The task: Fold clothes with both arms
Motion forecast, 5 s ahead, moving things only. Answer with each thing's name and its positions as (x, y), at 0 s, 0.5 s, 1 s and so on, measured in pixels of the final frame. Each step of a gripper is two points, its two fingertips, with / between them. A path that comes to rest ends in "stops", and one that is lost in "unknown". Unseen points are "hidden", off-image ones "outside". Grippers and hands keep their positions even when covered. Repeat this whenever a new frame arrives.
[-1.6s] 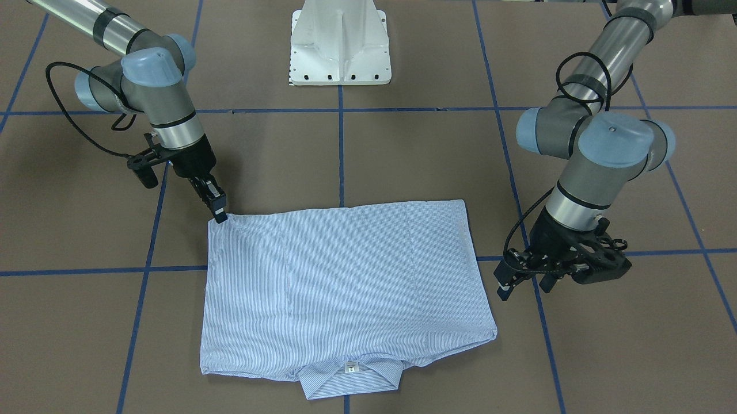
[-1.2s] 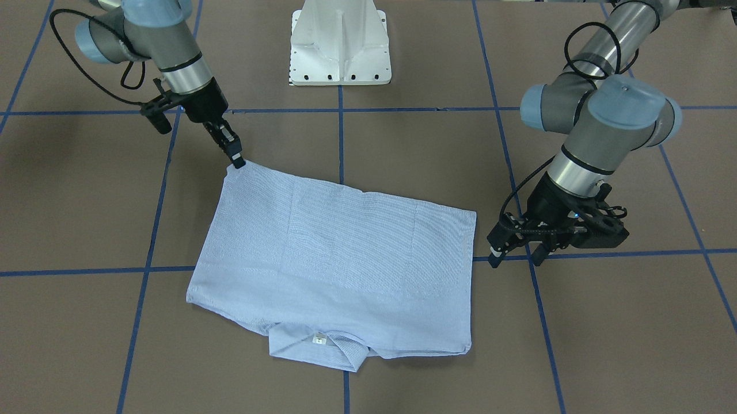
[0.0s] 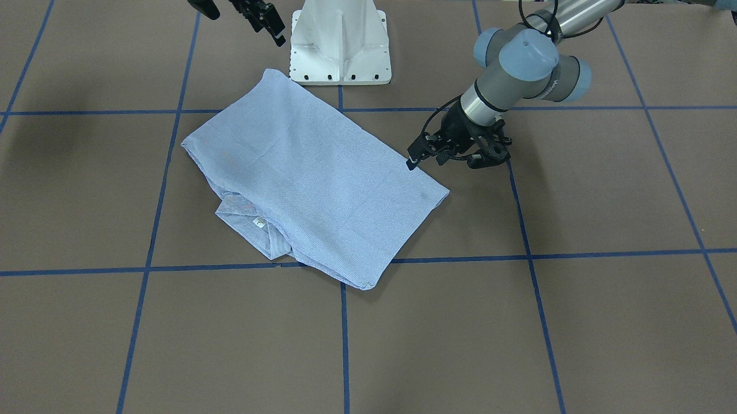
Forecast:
robot's left gripper: (437, 165)/(409, 168) (435, 176)/(411, 182) (431, 183)/(423, 185) (431, 183)/(430, 183) (440, 180)/(425, 185) (441, 179)/(423, 185) (438, 180)/(422, 185) (432, 182)/(426, 184) (434, 184)/(433, 184) (452, 188)/(434, 192) (451, 191)/(429, 196)
robot's right gripper: (281, 47)/(262, 35) (266, 95)/(245, 81) (268, 115)/(247, 101) (275, 121)/(254, 106) stops

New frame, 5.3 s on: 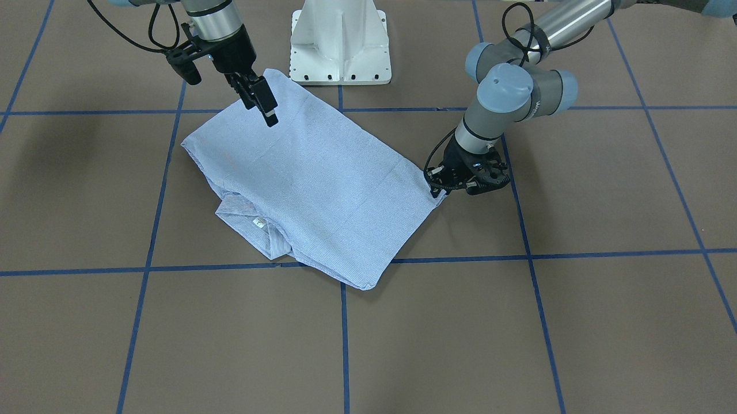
light blue striped shirt: (312, 182) (315, 185) (322, 195) (343, 222) (363, 248) stops
robot's left gripper: (448, 192)/(429, 196) (438, 193)/(438, 193) (453, 225)/(453, 226) (460, 319)/(460, 319) (456, 326)/(443, 328) (486, 265)/(454, 270) (489, 260)/(457, 265) stops
robot's right gripper: (274, 126)/(253, 110) (273, 126)/(252, 110) (264, 130)/(245, 112) (262, 131)/(243, 113) (280, 124)/(259, 108) (304, 126)/(284, 111) (308, 143)/(292, 126) (309, 147)/(293, 130) (312, 146)/(296, 128) (312, 144)/(297, 127) (306, 141)/(303, 137)

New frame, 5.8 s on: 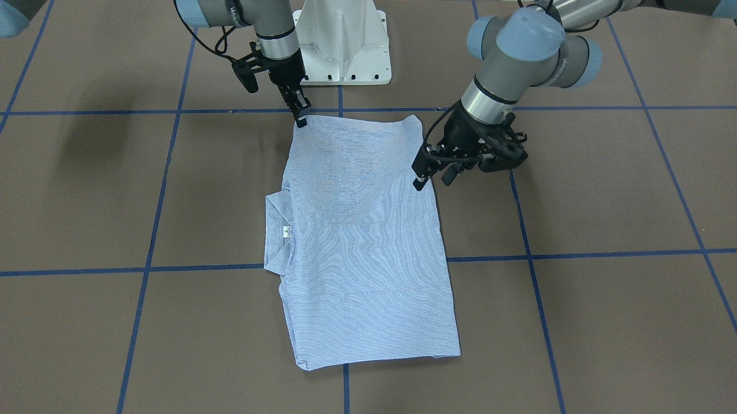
light blue striped shirt: (363, 244) (359, 235) (357, 229) (357, 228) (357, 227) (350, 211) (344, 195) (337, 182) (340, 207) (342, 223) (343, 231)
robot's left gripper: (444, 186)/(418, 190) (423, 131)/(401, 136) (419, 117)/(399, 123) (415, 114)/(397, 120) (406, 116)/(405, 116) (389, 76)/(389, 76) (381, 48)/(380, 48) (385, 87)/(385, 87) (404, 157)/(404, 157) (415, 228)/(414, 228) (417, 267)/(417, 267)
robot's right gripper: (303, 127)/(302, 127) (301, 115)/(300, 114) (300, 114)/(300, 113) (300, 113)/(300, 113) (299, 113)/(298, 112) (283, 81)/(282, 80) (269, 70)/(269, 69) (273, 127)/(273, 127) (280, 187)/(279, 186) (285, 235)/(285, 234) (281, 270)/(280, 269)

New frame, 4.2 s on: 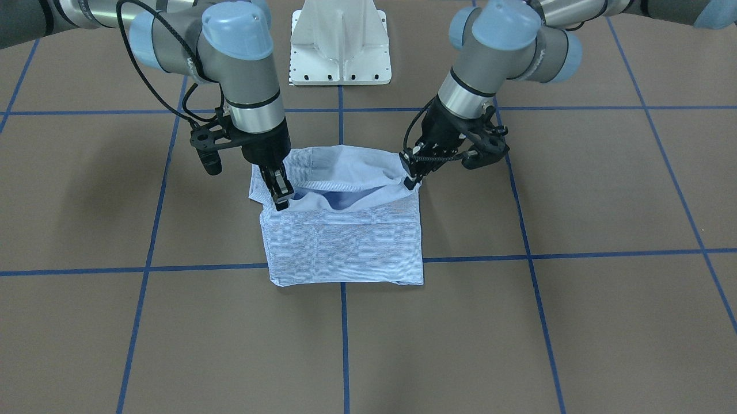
light blue striped shirt: (341, 216) (343, 227) (344, 233) (344, 237) stops
robot's left gripper: (409, 186)/(408, 186) (416, 245)/(416, 245) (419, 279)/(417, 280) (455, 297)/(428, 304) (537, 279)/(495, 272) (671, 266)/(620, 249) outside outside outside outside outside
robot's right gripper: (282, 207)/(282, 206) (286, 251)/(286, 250) (278, 278)/(278, 277) (269, 308)/(252, 284) (187, 306)/(154, 280) (50, 284)/(3, 275) outside outside outside outside outside

